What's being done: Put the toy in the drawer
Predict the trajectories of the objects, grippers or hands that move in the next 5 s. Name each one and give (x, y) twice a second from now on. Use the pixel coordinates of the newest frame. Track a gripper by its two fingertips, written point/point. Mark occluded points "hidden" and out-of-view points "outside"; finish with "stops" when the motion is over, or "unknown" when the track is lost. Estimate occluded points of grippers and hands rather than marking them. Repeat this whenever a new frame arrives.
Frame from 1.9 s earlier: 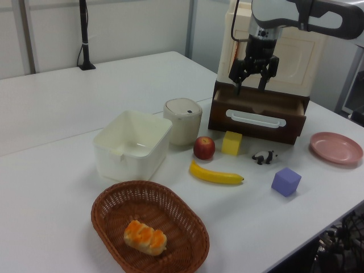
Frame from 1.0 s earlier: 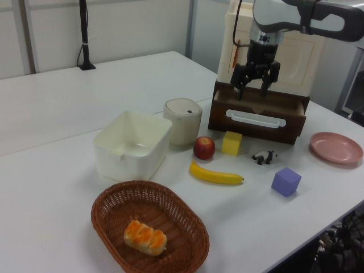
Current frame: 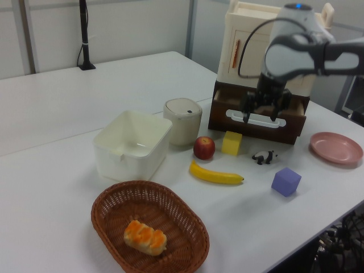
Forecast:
gripper: (272, 119)/(246, 121) (275, 131)/(251, 136) (276, 136)/(255, 146) (272, 139)/(254, 151) (272, 140)/(254, 152) (271, 139)/(254, 152) (266, 138)/(249, 151) (264, 142)/(248, 155) (264, 150)/(249, 164) (269, 149)/(255, 163) (271, 149)/(256, 162)

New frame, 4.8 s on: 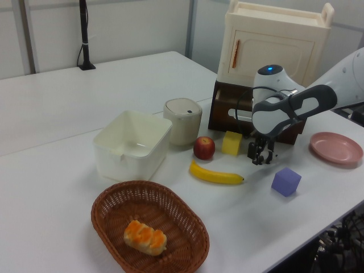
black and white panda toy: (264, 158) (264, 158) (264, 158) (264, 158) (264, 158) (264, 158) (265, 158) (268, 159) (271, 161) stops
gripper: (270, 149)/(256, 163) (269, 147)/(255, 160) (268, 151)/(254, 164) (268, 149)/(254, 163) (268, 150)/(255, 164) (266, 151)/(254, 165) (268, 150)/(258, 165) (266, 155)/(261, 162) (266, 155)/(261, 162) (269, 149)/(259, 164) (274, 153)/(264, 168)

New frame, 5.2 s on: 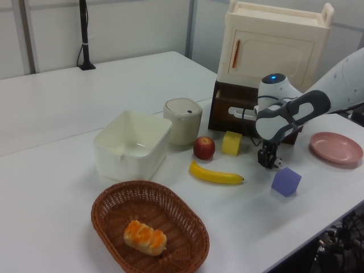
black and white panda toy: (271, 161) (270, 159) (251, 155) (232, 134) (223, 109) (232, 93) (255, 88) (268, 93) (270, 100) (270, 101) hidden
gripper: (273, 157)/(266, 167) (271, 158)/(267, 164) (253, 158)/(248, 165) (230, 133)/(223, 138) (222, 107)/(214, 112) (232, 90)/(223, 93) (258, 87)/(250, 90) (269, 93)/(261, 96) (270, 99)/(262, 102) (275, 95)/(259, 102) (273, 93)/(256, 100)

